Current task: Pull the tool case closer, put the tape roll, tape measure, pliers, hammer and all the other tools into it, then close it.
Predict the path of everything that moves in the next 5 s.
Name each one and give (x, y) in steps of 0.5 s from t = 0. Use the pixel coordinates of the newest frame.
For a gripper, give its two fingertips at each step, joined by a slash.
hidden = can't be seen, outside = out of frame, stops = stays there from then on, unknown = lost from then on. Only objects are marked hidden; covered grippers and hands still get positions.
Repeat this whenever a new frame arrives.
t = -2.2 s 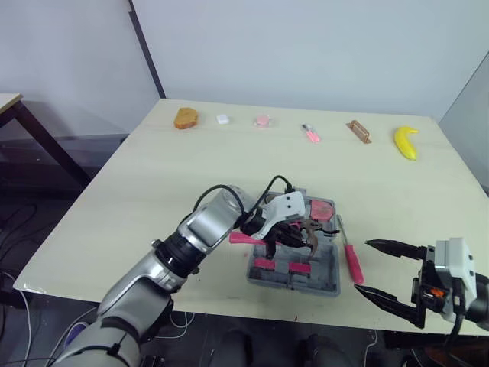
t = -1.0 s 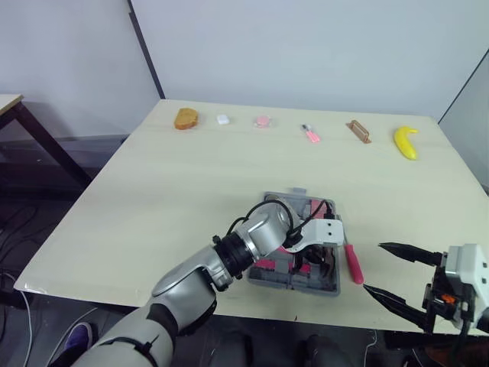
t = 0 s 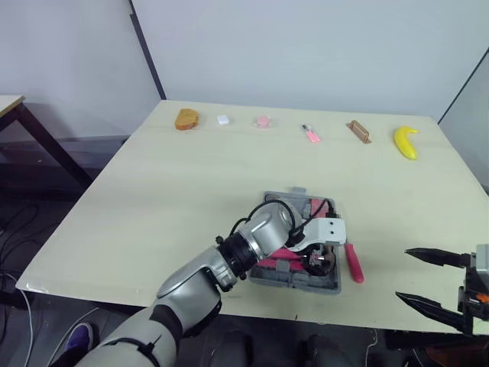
pink-handled screwdriver: (351, 253) (351, 254) (351, 255) (348, 256) (345, 257) (346, 256) (347, 256) (346, 256) (347, 256) (358, 258) (368, 272)
left gripper: (324, 258)/(321, 275) (307, 225)/(311, 250) (298, 245)/(300, 249) (295, 252)/(296, 256) (272, 236)/(274, 240) (222, 232)/(232, 241) (195, 243)/(212, 262) (249, 213)/(258, 246) (255, 218)/(262, 253) (256, 219)/(264, 256) (263, 228)/(270, 266)
right gripper: (404, 251)/(395, 293) (403, 250)/(392, 292) (404, 249)/(394, 291) (398, 241)/(387, 280) (374, 224)/(356, 252) (396, 244)/(372, 262) (427, 270)/(399, 284) (368, 244)/(340, 251) (358, 249)/(340, 252) (361, 258)/(354, 261) (370, 268)/(362, 271)

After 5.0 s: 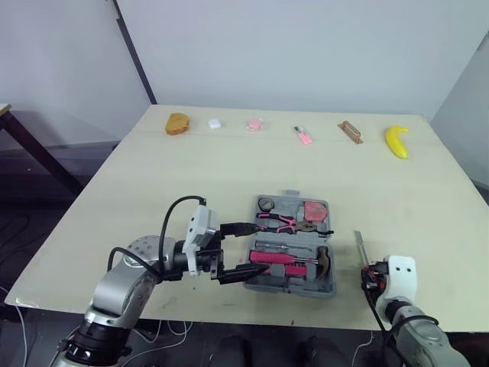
pink-handled screwdriver: (368, 272) (369, 274) (370, 274) (369, 274) (377, 268) (379, 254) (368, 254) (367, 259) (366, 260) (365, 259) (360, 253)
left gripper: (263, 228)/(270, 266) (267, 229)/(271, 270) (255, 235)/(260, 274) (249, 240)/(253, 280) (249, 242)/(255, 281) (252, 239)/(259, 277) (256, 234)/(261, 272) (246, 229)/(250, 265) (233, 221)/(235, 254) (238, 216)/(239, 252) (242, 217)/(242, 252)
right gripper: (370, 268)/(362, 271) (387, 245)/(372, 258) (390, 265)/(364, 247) (384, 274)/(361, 257) (375, 269)/(366, 267) (373, 255)/(368, 255) (367, 247)/(360, 252) (367, 244)/(354, 254) (368, 239)/(345, 253) (371, 247)/(347, 253) (359, 247)/(352, 250)

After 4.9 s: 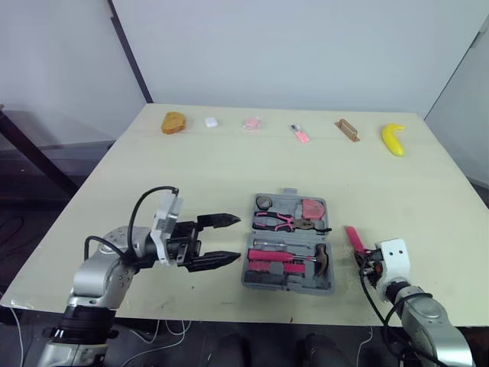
pink-handled screwdriver: (364, 258) (343, 236) (306, 256) (288, 269) (282, 277) (279, 280) stops
left gripper: (241, 219)/(241, 255) (240, 208)/(244, 245) (208, 224)/(206, 259) (195, 232)/(190, 267) (196, 234)/(189, 270) (197, 236)/(189, 272) (198, 238)/(190, 274) (200, 239)/(193, 276) (203, 240)/(195, 276) (199, 241)/(196, 273) (190, 242)/(195, 268)
right gripper: (363, 252)/(355, 255) (343, 230)/(336, 236) (307, 254)/(303, 259) (289, 267)/(286, 273) (283, 273)/(280, 281) (280, 275)/(277, 284) (268, 269)/(264, 290) (262, 269)/(260, 273) (261, 274)/(260, 277) (298, 274)/(292, 282) (358, 272)/(345, 286)

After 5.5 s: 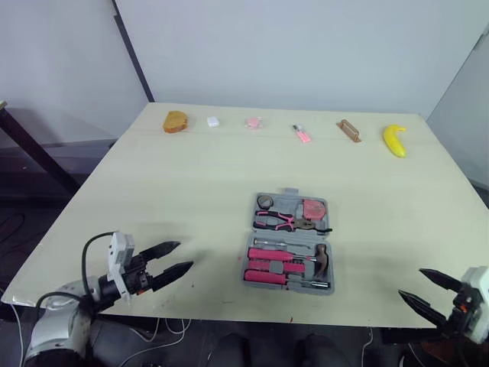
pink-handled hammer: (290, 257) (290, 258) (289, 258) (288, 261) (290, 269) (291, 276) (293, 280) stops
pink-handled screwdriver: (283, 281) (283, 281) (283, 282) (281, 285) (283, 296) (285, 303) (287, 308) stops
grey tool case: (290, 242) (290, 243) (289, 243) (287, 245) (288, 254) (289, 260) (290, 264) stops
pink and black pliers: (284, 222) (285, 222) (283, 222) (282, 224) (281, 232) (281, 237) (282, 241) stops
pink tape measure: (314, 209) (315, 209) (313, 209) (313, 211) (311, 216) (311, 220) (312, 223) stops
black tape roll: (264, 202) (266, 202) (264, 202) (263, 203) (260, 211) (259, 215) (259, 219) stops
left gripper: (181, 242)/(194, 262) (229, 235)/(231, 238) (246, 235)/(247, 238) (253, 232)/(253, 236) (252, 242)/(252, 245) (252, 248)/(252, 252) (253, 253)/(253, 256) (253, 253)/(253, 256) (251, 255)/(251, 258) (251, 255)/(251, 258) (214, 244)/(219, 255)
right gripper: (419, 270)/(398, 291) (345, 238)/(344, 241) (332, 243)/(331, 246) (323, 240)/(322, 242) (324, 246)/(323, 248) (325, 251)/(324, 254) (325, 255)/(325, 257) (325, 257)/(325, 259) (325, 258)/(325, 261) (327, 258)/(326, 261) (367, 248)/(360, 267)

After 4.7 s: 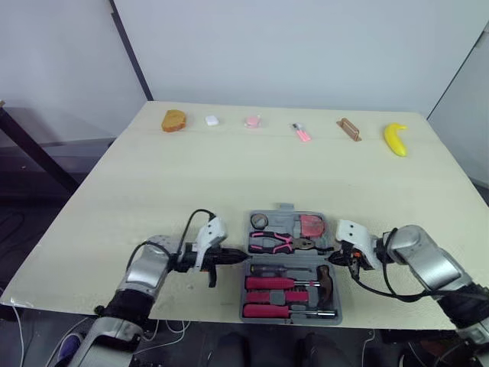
pink tape measure: (312, 226) (312, 225) (310, 225) (311, 225) (312, 224) (309, 217) (307, 215) (310, 218) (312, 221) (314, 224) hidden
left gripper: (251, 255)/(251, 258) (202, 245)/(209, 260) (210, 253)/(217, 268) (249, 267)/(251, 271) (252, 276)/(253, 280) (249, 276)/(251, 279) (251, 275)/(253, 279) (261, 274)/(263, 278) (264, 277)/(266, 281) (267, 281)/(269, 285) (260, 259)/(262, 263)
right gripper: (327, 258)/(326, 261) (393, 256)/(383, 278) (399, 250)/(384, 271) (337, 228)/(327, 238) (314, 237)/(313, 240) (308, 229)/(307, 232) (304, 227)/(304, 230) (303, 233)/(303, 236) (306, 225)/(306, 228) (310, 217)/(310, 220) (321, 214)/(315, 226)

